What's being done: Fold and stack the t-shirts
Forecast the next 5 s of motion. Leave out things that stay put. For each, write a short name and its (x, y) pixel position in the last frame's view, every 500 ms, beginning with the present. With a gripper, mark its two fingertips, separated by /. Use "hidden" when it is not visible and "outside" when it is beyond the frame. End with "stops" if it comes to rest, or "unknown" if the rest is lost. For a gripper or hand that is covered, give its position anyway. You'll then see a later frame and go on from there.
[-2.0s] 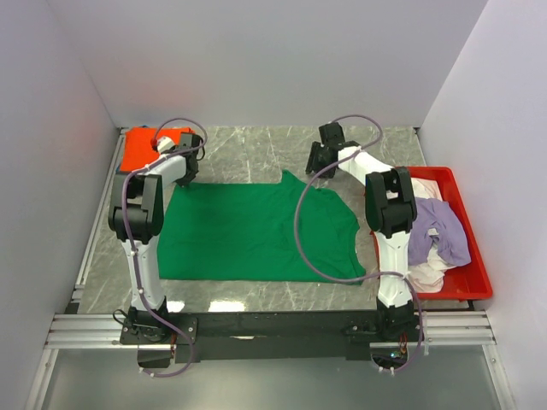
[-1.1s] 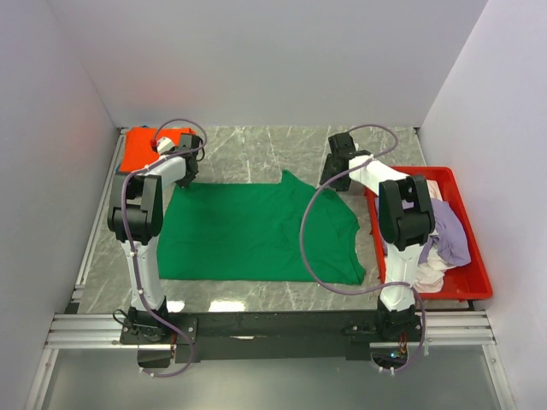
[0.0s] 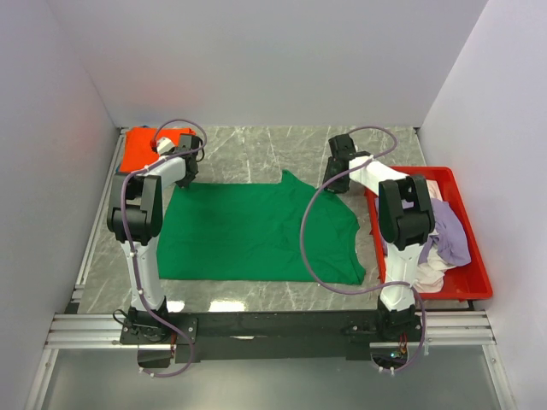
robot's left gripper: (183, 183)/(183, 183) (183, 183)/(183, 183) (183, 183)/(183, 183) (183, 183)/(183, 183) (182, 183)/(182, 183) (182, 184)/(182, 184) (179, 181)/(179, 181) (170, 173)/(170, 173) (166, 173)/(173, 166) (173, 166)/(178, 162) (177, 183)/(183, 179)
robot's right gripper: (327, 190)/(334, 192) (330, 193)/(330, 193) (336, 186)/(336, 186) (345, 183)/(345, 183) (347, 185)/(347, 185) (343, 185)/(343, 185) (342, 185)/(342, 185) stops

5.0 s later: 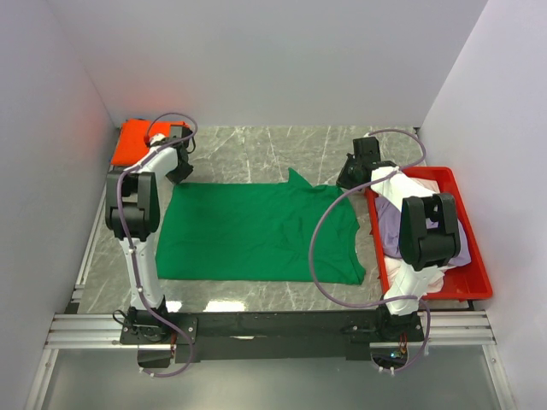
robot's left gripper: (177, 183)/(183, 179) (179, 183)/(179, 182) (179, 181)/(179, 181) (179, 181)/(181, 180) (178, 183)/(184, 179) (180, 185)/(181, 184) (180, 184)/(180, 184) (179, 177)/(179, 177) (178, 181)/(178, 181) (174, 198)/(174, 198) (165, 202)/(165, 202)
robot's right gripper: (339, 184)/(339, 184) (338, 184)/(338, 184) (338, 184)/(338, 184) (340, 183)/(340, 183) (340, 183)/(340, 183) (339, 182)/(339, 182) (340, 180)/(340, 180) (344, 178)/(344, 178) (347, 187)/(347, 187) (350, 208)/(350, 208) (354, 210)/(354, 210)

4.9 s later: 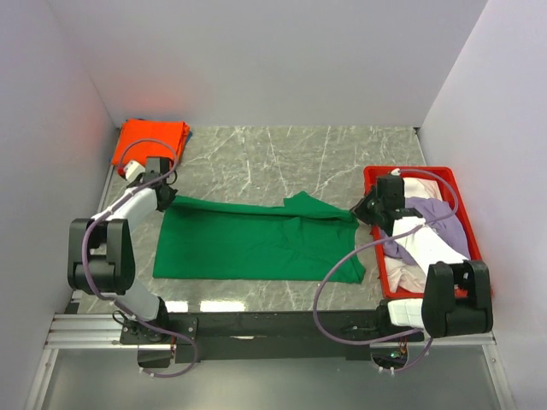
robot's left gripper: (166, 201)/(166, 201) (164, 212)/(164, 212) (162, 221)/(162, 221) (164, 231)/(164, 231) (154, 231)/(164, 211) (220, 196)/(238, 183) (267, 201)/(286, 194) (281, 207)/(292, 204) (288, 206)/(289, 206) stops
robot's right gripper: (352, 211)/(352, 211) (354, 217)/(354, 217) (353, 222)/(353, 222) (351, 229)/(351, 229) (344, 215)/(353, 222) (315, 188)/(325, 192) (308, 197)/(316, 199) (312, 198)/(312, 198) (314, 193)/(314, 193) (310, 200)/(318, 202) (312, 202)/(312, 202)

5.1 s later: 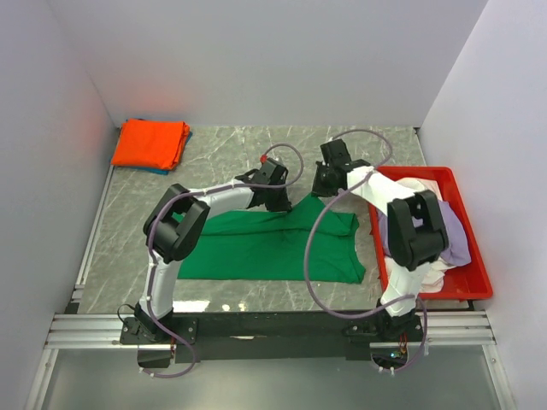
robot's left gripper: (290, 209)/(290, 209) (293, 210)/(293, 210) (292, 229)/(293, 229) (288, 234)/(292, 234) (285, 238)/(292, 238) (289, 239)/(290, 239) (282, 246)/(282, 246) (279, 242)/(286, 243) (292, 226)/(298, 227) (304, 246)/(305, 246) (292, 264)/(293, 265)
robot's right gripper: (314, 195)/(314, 195) (319, 204)/(319, 204) (317, 223)/(317, 223) (311, 237)/(321, 240) (321, 231)/(332, 234) (317, 234)/(327, 237) (323, 247)/(332, 251) (324, 243)/(333, 246) (318, 238)/(327, 240) (324, 245)/(332, 248) (326, 243)/(334, 246)

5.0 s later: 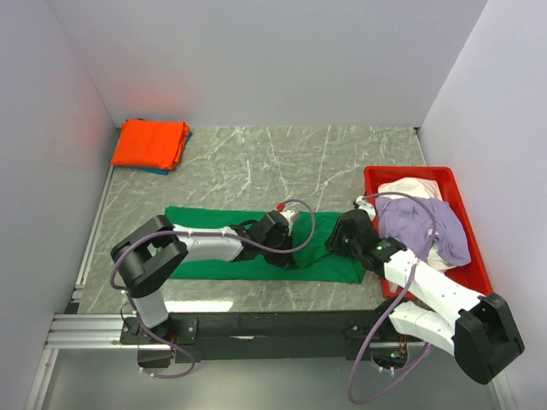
green t-shirt: (258, 245) (258, 245) (258, 245) (258, 245) (258, 245) (258, 245) (258, 245) (255, 244) (247, 242) (245, 242) (243, 241)
robot's left gripper: (292, 264)/(293, 265) (295, 256)/(296, 256) (307, 246)/(308, 246) (314, 258)/(315, 258) (317, 273)/(322, 275) (285, 234)/(292, 235) (239, 232)/(245, 230) (223, 233)/(227, 230) (217, 242)/(220, 239) (229, 248)/(237, 244) (229, 257)/(235, 256)
robot's right gripper: (326, 243)/(334, 246) (322, 234)/(330, 236) (322, 241)/(330, 243) (328, 246)/(336, 248) (328, 247)/(336, 249) (323, 241)/(330, 245) (333, 242)/(339, 246) (329, 237)/(335, 241) (310, 201)/(314, 204) (308, 181)/(316, 185) (305, 223)/(314, 227)

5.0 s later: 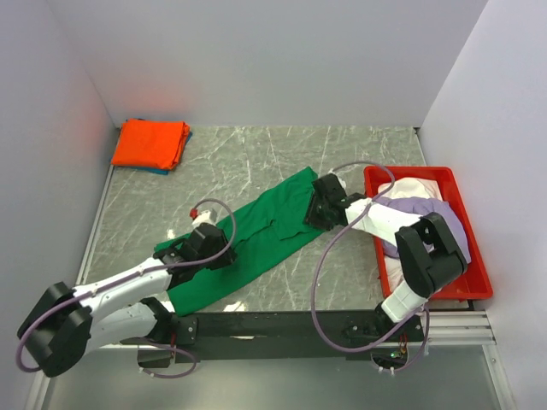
green t-shirt: (243, 241) (244, 236) (270, 233) (292, 244) (292, 244) (292, 244) (292, 243) (284, 229) (273, 207) stops
robot's left gripper: (229, 257)/(236, 255) (229, 265)/(232, 263) (272, 257)/(274, 256) (305, 273)/(310, 271) (272, 197)/(284, 191) (263, 156)/(278, 156) (271, 170)/(280, 170) (259, 159)/(259, 159) (219, 140)/(234, 136) (219, 164)/(231, 157) (224, 248)/(235, 242)
robot's right gripper: (304, 222)/(314, 225) (309, 212)/(317, 215) (313, 180)/(320, 183) (305, 168)/(312, 171) (316, 166)/(324, 169) (323, 203)/(331, 206) (322, 202)/(330, 206) (316, 192)/(323, 195) (311, 185)/(318, 188) (314, 220)/(322, 223) (317, 250)/(325, 253)

